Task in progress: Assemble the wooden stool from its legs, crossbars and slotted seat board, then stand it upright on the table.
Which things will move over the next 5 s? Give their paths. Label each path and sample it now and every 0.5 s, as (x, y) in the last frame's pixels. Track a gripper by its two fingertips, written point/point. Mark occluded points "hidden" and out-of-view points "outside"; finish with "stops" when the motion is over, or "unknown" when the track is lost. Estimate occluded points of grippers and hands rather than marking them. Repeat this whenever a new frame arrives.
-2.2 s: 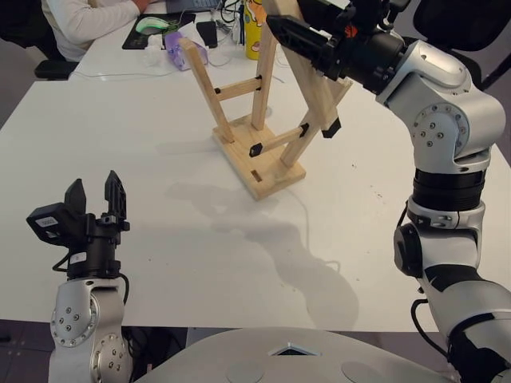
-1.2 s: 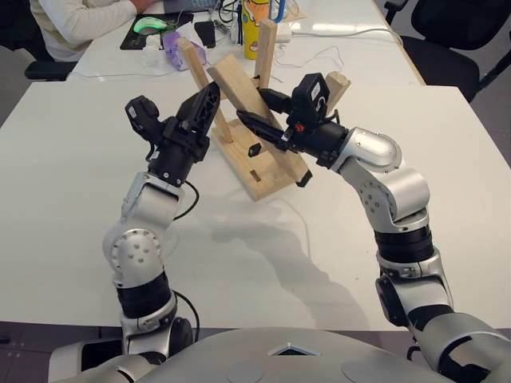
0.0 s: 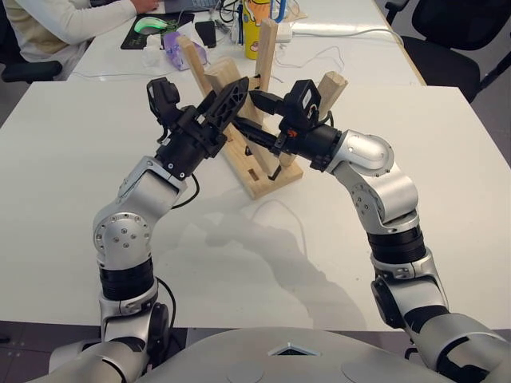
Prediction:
wooden stool leg: (248, 120) (246, 121) (227, 116) (203, 109) (195, 107) (186, 88) (152, 115) (166, 137) (180, 144) (174, 135) (168, 121)
partly assembled wooden stool: (256, 123) (256, 123) (251, 119) (245, 115) (243, 114) (247, 112) (251, 109) (248, 110) (245, 111) (243, 109) (244, 105)
wooden crossbar with black ends: (275, 140) (274, 140) (263, 136) (251, 131) (248, 130) (259, 127) (260, 122) (257, 124) (252, 127) (248, 126) (244, 124)
left gripper: (218, 88)/(248, 77) (210, 87)/(234, 77) (189, 84)/(206, 73) (162, 80)/(175, 68) (152, 78)/(164, 66) (137, 64)/(146, 47) (110, 104)/(110, 86) (130, 130)/(128, 113) (148, 138)/(146, 121) (144, 124)/(142, 106) (141, 107)/(142, 87)
right gripper: (229, 117)/(248, 93) (231, 113)/(249, 89) (275, 75)/(295, 59) (304, 63)/(320, 60) (290, 84)/(307, 83) (293, 87)/(312, 87) (299, 85)/(318, 86) (294, 89)/(313, 89) (289, 92)/(307, 93) (286, 94)/(304, 95) (287, 98)/(305, 101)

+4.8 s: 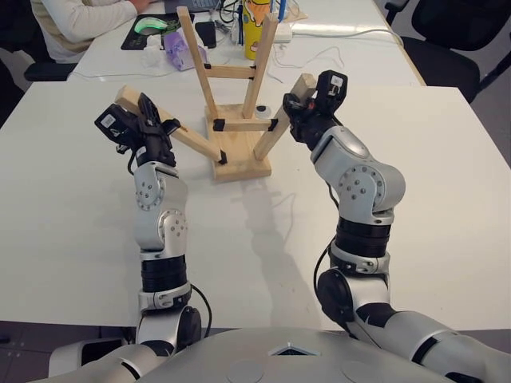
wooden stool leg: (170, 126) (175, 121) (182, 122) (187, 124) (190, 121) (196, 117) (197, 113) (198, 109) (206, 111) (203, 112) (188, 116)
partly assembled wooden stool: (243, 106) (240, 108) (235, 110) (230, 112) (236, 109) (237, 107) (238, 105) (239, 102) (238, 101) (237, 103) (235, 106)
wooden crossbar with black ends: (245, 124) (242, 127) (238, 129) (233, 130) (236, 128) (237, 121) (238, 119) (238, 116) (242, 107) (241, 108) (236, 109)
left gripper: (142, 112)/(141, 93) (150, 104)/(153, 86) (159, 101)/(166, 88) (164, 98)/(175, 91) (169, 95)/(182, 89) (180, 85)/(193, 80) (182, 81)/(197, 75) (184, 77)/(201, 71) (196, 79)/(215, 76) (192, 82)/(209, 78) (168, 89)/(182, 81)
right gripper: (285, 96)/(303, 97) (282, 98)/(301, 100) (276, 97)/(294, 98) (270, 97)/(288, 97) (274, 97)/(292, 99) (276, 97)/(295, 98) (277, 97)/(296, 98) (278, 97)/(297, 99) (275, 97)/(293, 99) (273, 97)/(292, 99) (270, 97)/(288, 99)

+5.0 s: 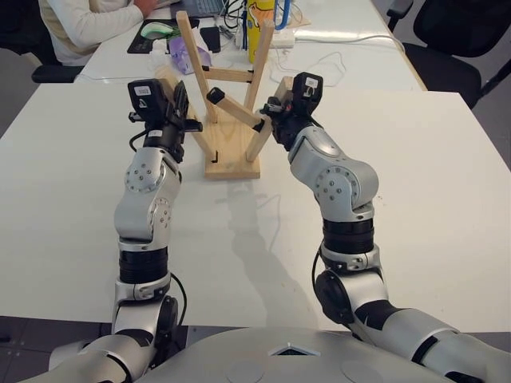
wooden stool leg: (188, 116) (190, 116) (192, 117) (194, 117) (194, 117) (195, 119) (200, 124) (196, 125) stops
left gripper: (168, 89)/(182, 81) (176, 110)/(194, 105) (184, 131)/(207, 129) (184, 134)/(210, 134) (155, 59)/(180, 59) (140, 11)/(161, 11) (168, 58)/(178, 54) (156, 62)/(164, 57) (151, 61)/(160, 55) (146, 59)/(156, 53) (152, 61)/(162, 55)
right gripper: (270, 97)/(288, 99) (271, 96)/(290, 98) (273, 94)/(291, 96) (274, 93)/(292, 95) (274, 93)/(292, 95) (273, 94)/(292, 95) (271, 95)/(290, 96) (269, 92)/(288, 94) (268, 88)/(289, 89) (266, 83)/(289, 85) (251, 51)/(269, 52)

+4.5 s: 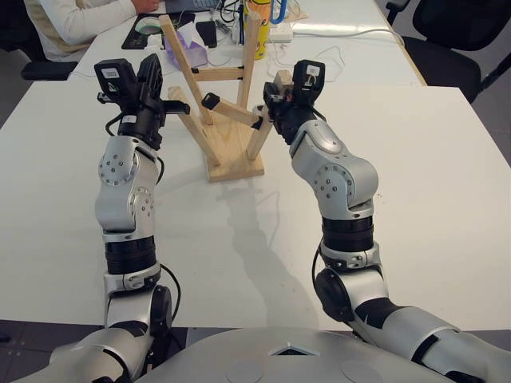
wooden crossbar with black ends: (232, 111) (233, 111) (233, 112) (233, 114) (232, 117) (232, 118) (234, 118) (235, 118) (235, 118) (235, 121) (235, 125)
left gripper: (146, 59)/(156, 53) (152, 61)/(162, 55) (159, 62)/(168, 57) (160, 63)/(170, 58) (159, 64)/(169, 59) (160, 64)/(169, 59) (162, 64)/(172, 60) (161, 66)/(170, 61) (159, 65)/(168, 60) (157, 61)/(166, 56) (155, 57)/(164, 52)
right gripper: (266, 83)/(289, 85) (251, 51)/(269, 52) (235, 18)/(250, 19) (227, 37)/(238, 35) (223, 89)/(233, 85) (214, 74)/(225, 71) (186, 34)/(197, 30) (211, 31)/(222, 29) (212, 32)/(223, 30) (213, 19)/(225, 17) (230, 3)/(243, 3)

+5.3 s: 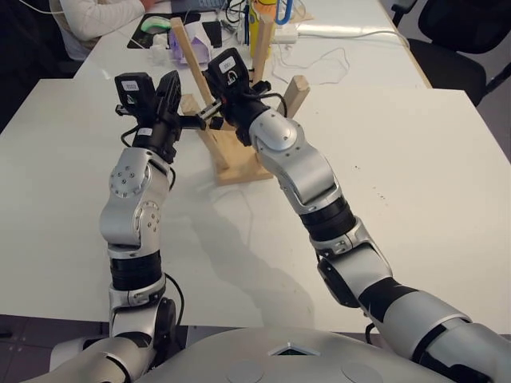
left gripper: (166, 75)/(176, 70) (166, 91)/(175, 86) (122, 50)/(133, 44) (104, 43)/(114, 35) (95, 37)/(106, 28) (90, 35)/(100, 27) (90, 26)/(101, 18) (84, 21)/(93, 12) (85, 32)/(95, 24) (107, 50)/(120, 48) (136, 68)/(152, 77)
right gripper: (204, 73)/(213, 68) (209, 80)/(218, 78) (221, 25)/(231, 23) (217, 101)/(225, 97) (211, 122)/(220, 117) (224, 111)/(232, 106) (212, 95)/(220, 91) (200, 108)/(206, 102) (216, 63)/(223, 57) (233, 34)/(241, 29) (245, 48)/(252, 44)

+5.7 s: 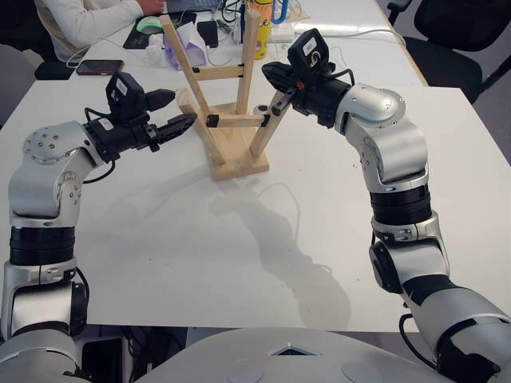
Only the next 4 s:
wooden stool leg: (199, 125) (200, 126) (216, 138) (219, 138) (219, 138) (221, 139) (222, 142) (221, 145) (239, 155)
partly assembled wooden stool: (232, 107) (233, 108) (250, 117) (252, 118) (252, 118) (254, 119) (253, 120) (249, 120) (261, 130)
wooden crossbar with black ends: (238, 120) (238, 121) (255, 132) (258, 132) (258, 133) (261, 136) (262, 139) (260, 141) (275, 149)
left gripper: (176, 94)/(197, 117) (184, 97)/(204, 117) (204, 109)/(223, 129) (208, 110)/(227, 129) (209, 110)/(228, 129) (211, 112)/(230, 131) (212, 115)/(231, 135) (211, 120)/(229, 140) (231, 130)/(248, 151)
right gripper: (262, 69)/(267, 65) (257, 77)/(263, 73) (241, 57)/(242, 34) (233, 132)/(228, 108) (236, 141)/(231, 120) (239, 148)/(235, 129) (240, 151)/(237, 134) (240, 154)/(237, 139) (257, 165)/(252, 150)

